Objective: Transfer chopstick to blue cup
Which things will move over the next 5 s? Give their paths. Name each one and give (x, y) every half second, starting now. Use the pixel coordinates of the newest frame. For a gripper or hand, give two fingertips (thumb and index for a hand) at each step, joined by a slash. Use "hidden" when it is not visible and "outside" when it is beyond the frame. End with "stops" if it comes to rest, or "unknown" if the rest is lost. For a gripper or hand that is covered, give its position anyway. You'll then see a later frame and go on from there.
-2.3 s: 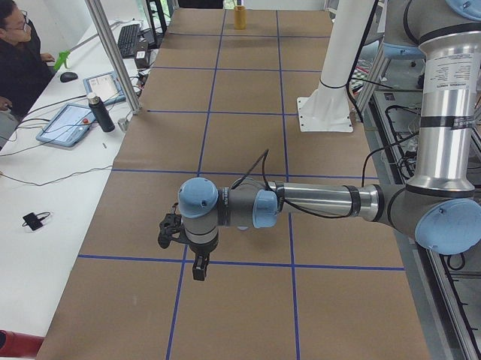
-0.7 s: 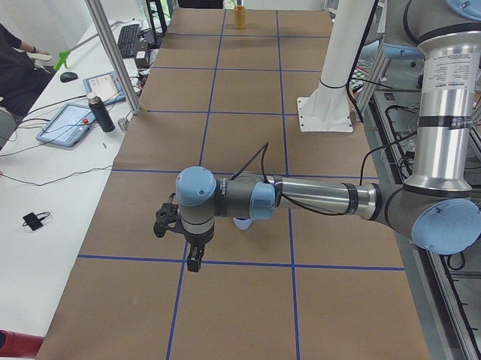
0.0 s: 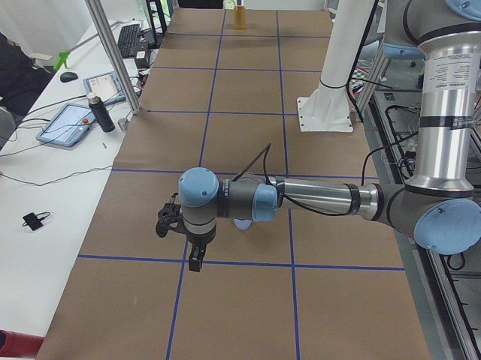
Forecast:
blue cup: (242, 216) (242, 216) (242, 216) (242, 216) (242, 216) (242, 216) (242, 216) (227, 188) (215, 152) (210, 109) (210, 97)
human hand on the left: outside outside outside (10, 112)/(10, 118) (26, 100)/(26, 106) (41, 89)/(42, 94) stops
human hand on the right: (12, 44)/(18, 46) (12, 38)/(17, 38) (26, 42)/(31, 41) (54, 57)/(60, 57) (48, 57)/(55, 57) (43, 56)/(50, 57) (51, 60)/(57, 61) (59, 54)/(66, 54) (65, 50)/(73, 49) (68, 49)/(76, 47) (69, 49)/(76, 47)
robot's left gripper: (198, 266)/(206, 238) (207, 241)/(210, 216) (225, 233)/(224, 209) (236, 228)/(234, 205) (242, 230)/(241, 208) (244, 233)/(242, 213) (243, 224)/(243, 220) (236, 201)/(236, 200) (213, 149)/(213, 148) (214, 109)/(213, 109) (214, 97)/(214, 97)

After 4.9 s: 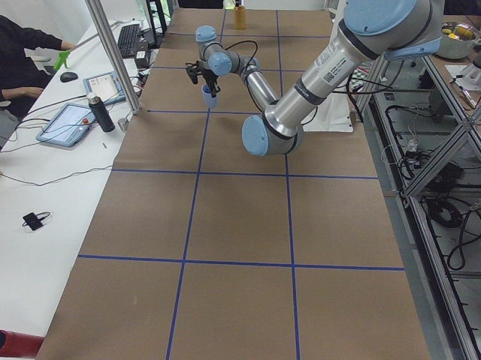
blue cup: (210, 96) (214, 100) (215, 102) stops
human hand on the right: (68, 49)/(76, 47) (70, 47)/(78, 45) (63, 52)/(70, 51) (54, 57)/(61, 57) (49, 60)/(55, 61) stops
robot's left gripper: (214, 97)/(214, 97) (218, 101)/(218, 100) (219, 105)/(218, 105) (220, 103)/(215, 93) (216, 98)/(209, 86) (216, 98)/(210, 85) (218, 100)/(212, 87) stops

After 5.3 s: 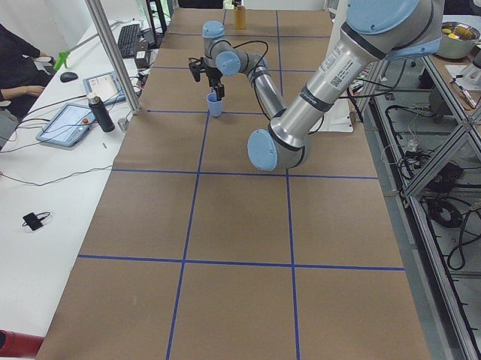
pink chopstick: (239, 10) (238, 7) (238, 5) hidden hidden hidden hidden (207, 16) (208, 29) (208, 49) (208, 63)
robot's left gripper: (219, 101)/(212, 88) (219, 100)/(212, 87) (219, 102)/(212, 89) (219, 102)/(212, 89) (219, 101)/(212, 88) (219, 102)/(212, 89) (208, 105)/(203, 90) (185, 126)/(185, 109) (173, 151)/(175, 134) (170, 171)/(175, 153) (171, 175)/(175, 157)
robot's right gripper: (236, 10)/(233, 8) (235, 8)/(234, 7) (234, 7)/(233, 7) (233, 4)/(232, 3) outside outside outside outside (196, 18)/(197, 17) (199, 38)/(199, 38) (194, 51)/(194, 50)

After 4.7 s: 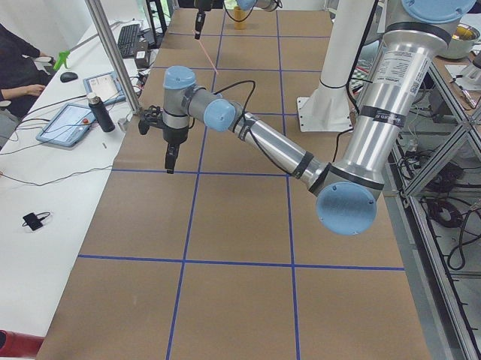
pink chopstick: (208, 56) (207, 66) (206, 77) (207, 85) (209, 88) (208, 92) (206, 96) stops
robot's left gripper: (170, 173)/(175, 155) (171, 176)/(175, 158) (171, 179)/(175, 161) (171, 180)/(176, 162) (172, 179)/(176, 161) (173, 178)/(177, 160) (173, 179)/(177, 160) (171, 181)/(175, 162) (174, 196)/(178, 176) (187, 219)/(189, 198) (198, 247)/(199, 223)
robot's right gripper: (197, 42)/(198, 41) (192, 54)/(193, 53) (193, 65)/(193, 64) (198, 75)/(198, 74) (200, 79)/(200, 77) (203, 82)/(203, 81) (203, 85)/(203, 76) (201, 59)/(202, 50) (208, 23)/(208, 13) (221, 3)/outside (231, 6)/outside

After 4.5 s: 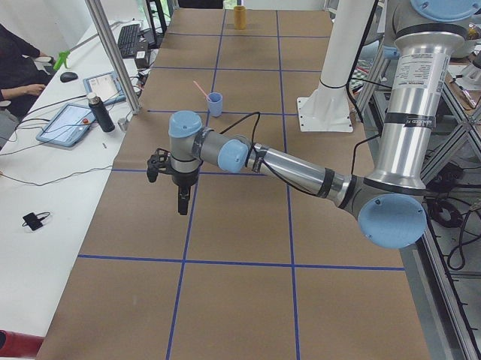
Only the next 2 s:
robot's left gripper: (187, 220)/(189, 199) (198, 249)/(199, 224) (202, 263)/(204, 236) stops
robot's right gripper: (221, 3)/outside (232, 6)/outside stops

